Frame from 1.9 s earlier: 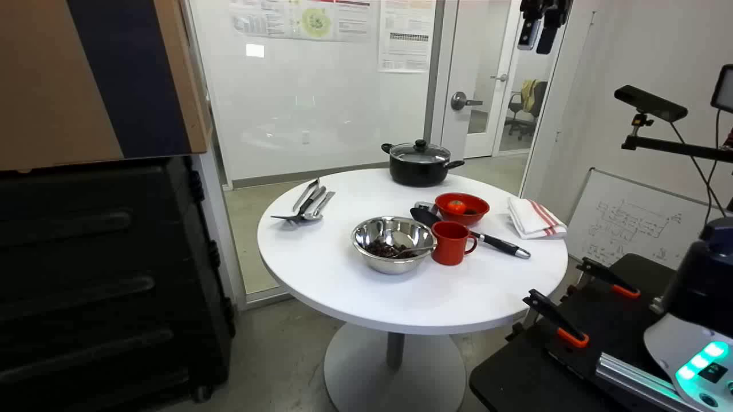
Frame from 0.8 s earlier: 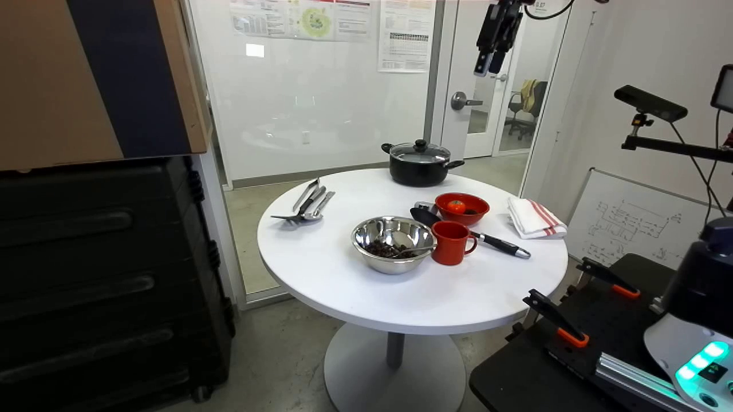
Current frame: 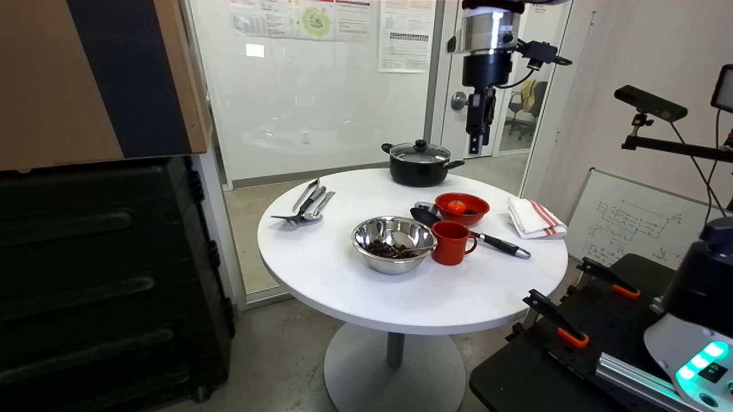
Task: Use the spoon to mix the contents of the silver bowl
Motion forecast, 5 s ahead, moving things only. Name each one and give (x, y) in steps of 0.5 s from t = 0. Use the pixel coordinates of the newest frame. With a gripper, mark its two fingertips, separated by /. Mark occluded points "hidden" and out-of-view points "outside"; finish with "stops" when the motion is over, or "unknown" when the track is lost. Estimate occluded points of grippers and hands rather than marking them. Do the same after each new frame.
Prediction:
gripper: (482, 145)/(474, 156) (483, 151)/(475, 163) (488, 177)/(484, 191) (482, 206)/(480, 224) (462, 219)/(460, 239) (453, 221)/(450, 241) (456, 228)/(450, 249) (450, 235)/(440, 254) (441, 237)/(429, 257) (435, 239)/(422, 259) (435, 239)/(422, 257)

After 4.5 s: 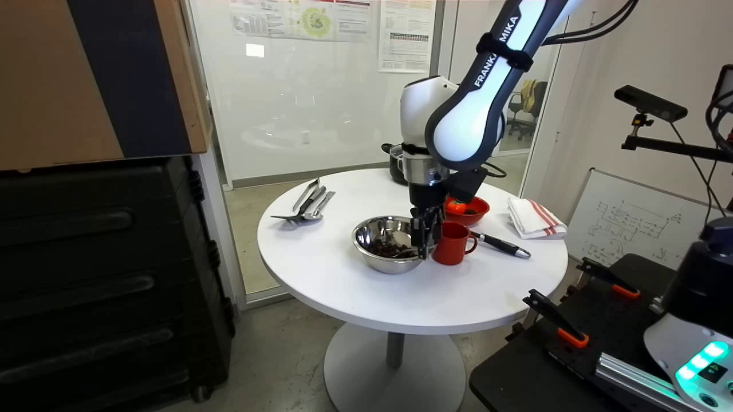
gripper: (435, 239)/(422, 259) (435, 239)/(422, 258) (432, 243)/(424, 253) (427, 245)/(426, 246) (426, 242)/(423, 245) (428, 229)/(416, 242) (430, 222)/(415, 240) (424, 218)/(411, 235) (411, 226)/(400, 244) (402, 234)/(393, 250) (395, 239)/(392, 244)

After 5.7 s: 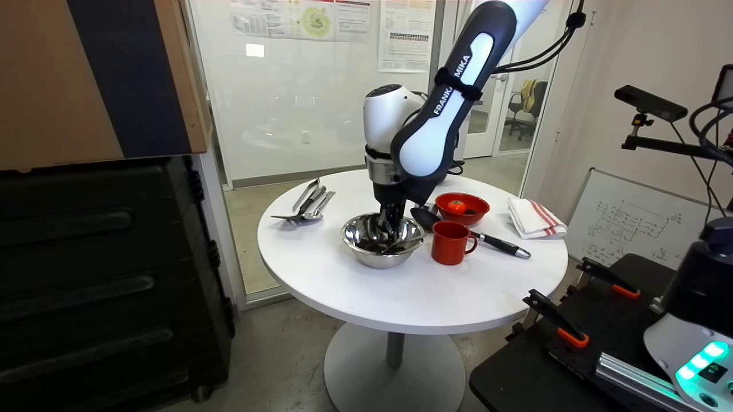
gripper: (394, 237)/(392, 241) (399, 231)/(389, 246) (403, 233)/(392, 251) (404, 243)/(401, 248) (403, 245)/(402, 247) (401, 242)/(399, 244) (406, 241)/(404, 244) (423, 239)/(422, 241) (412, 230)/(411, 232) stops

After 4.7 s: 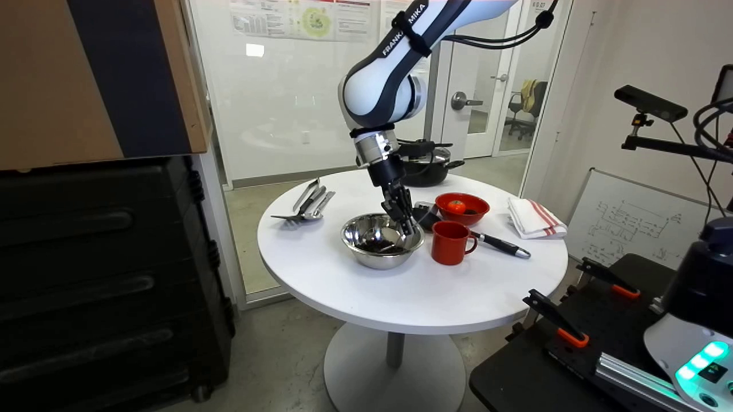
gripper: (412, 234)/(411, 236) (410, 232)/(409, 234) (415, 237)/(414, 238) (413, 230)/(411, 232) (420, 233)/(418, 235) (413, 234)/(410, 236) (400, 235)/(398, 237) (391, 243)/(389, 245) (404, 245)/(402, 247) (408, 236)/(406, 237) (412, 233)/(410, 235)

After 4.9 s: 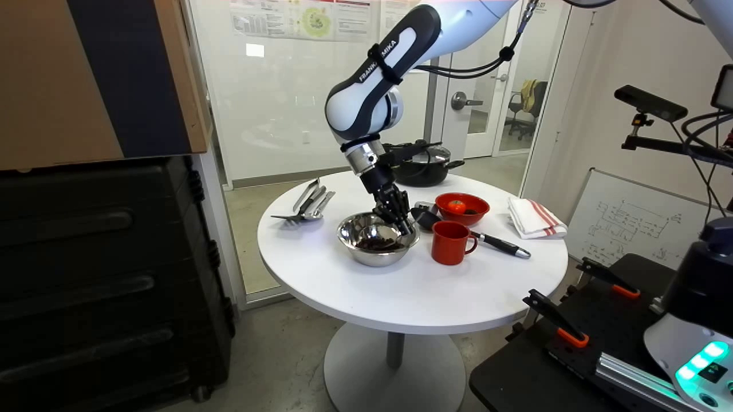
metal spoon: (397, 238) (392, 239) (387, 241) (383, 242) (392, 244) (400, 242) (400, 237) (397, 240) (395, 243) (391, 244) (386, 241)
gripper: (411, 233)/(409, 235) (409, 233)/(407, 235) (393, 237)/(391, 239) (391, 243)/(389, 245) (404, 244)/(402, 245) (415, 236)/(414, 238) (415, 232)/(414, 234) (407, 237)/(405, 239) (407, 239)/(406, 241) (402, 241)/(400, 243) (391, 240)/(390, 242)

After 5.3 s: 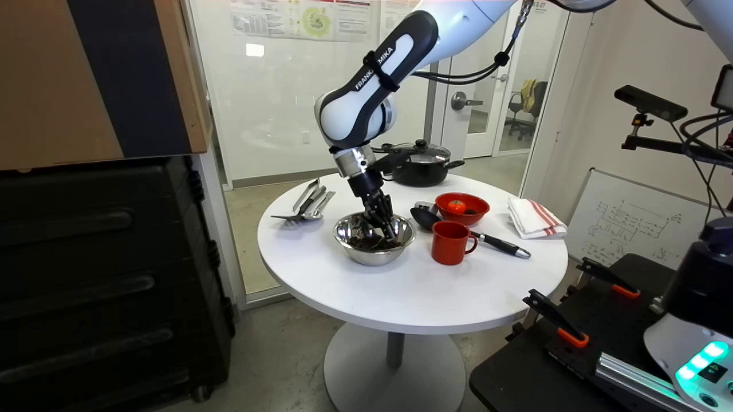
metal spoon: (386, 239) (398, 236) (410, 233) (408, 233) (400, 239) (396, 238) (393, 234) (391, 229) (404, 228) (412, 230) (407, 235)
gripper: (394, 237)/(393, 239) (404, 228)/(403, 230) (427, 224)/(427, 226) (425, 228)/(424, 230) (414, 238)/(413, 240) (399, 240)/(398, 242) (394, 237)/(392, 239) (396, 226)/(395, 228) (418, 220)/(417, 222) (428, 221)/(428, 223) (421, 229)/(421, 231)

